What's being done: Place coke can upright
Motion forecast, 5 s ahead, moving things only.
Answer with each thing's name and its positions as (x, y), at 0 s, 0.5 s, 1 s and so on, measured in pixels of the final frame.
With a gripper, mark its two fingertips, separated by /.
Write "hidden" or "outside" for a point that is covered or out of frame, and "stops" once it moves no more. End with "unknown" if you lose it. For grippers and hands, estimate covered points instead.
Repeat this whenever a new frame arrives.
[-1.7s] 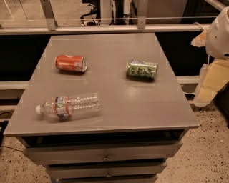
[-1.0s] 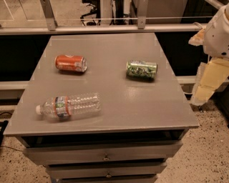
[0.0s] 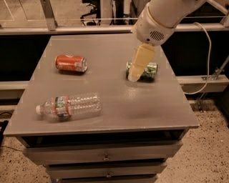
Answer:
red coke can: (71, 63) (71, 63) (71, 63) (71, 63) (71, 63) (71, 63) (71, 63) (71, 63) (71, 63) (71, 60) (72, 56)
robot gripper: (132, 80)/(132, 30) (130, 79)/(130, 28) (112, 71)/(116, 27) (87, 61)/(94, 25) (67, 62)/(77, 31) (58, 69)/(67, 38) (57, 73)/(64, 43) (59, 75)/(65, 46) (63, 77)/(67, 50) (64, 71)/(67, 50) (64, 65)/(67, 50)

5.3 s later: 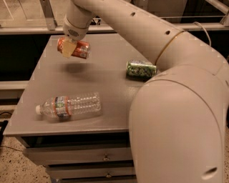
red coke can: (74, 48) (73, 45) (72, 40) (71, 41) (68, 46) (68, 54) (74, 63) (82, 69) (89, 74) stops
robot gripper: (66, 57)/(71, 43) (64, 52)/(69, 38) (61, 46)/(66, 31) (59, 47)/(64, 32) (56, 50)/(61, 34) (55, 58)/(62, 41) (61, 67)/(68, 50) (69, 72)/(76, 56) (77, 77)/(83, 61) (80, 82)/(91, 62) (83, 88)/(99, 63)

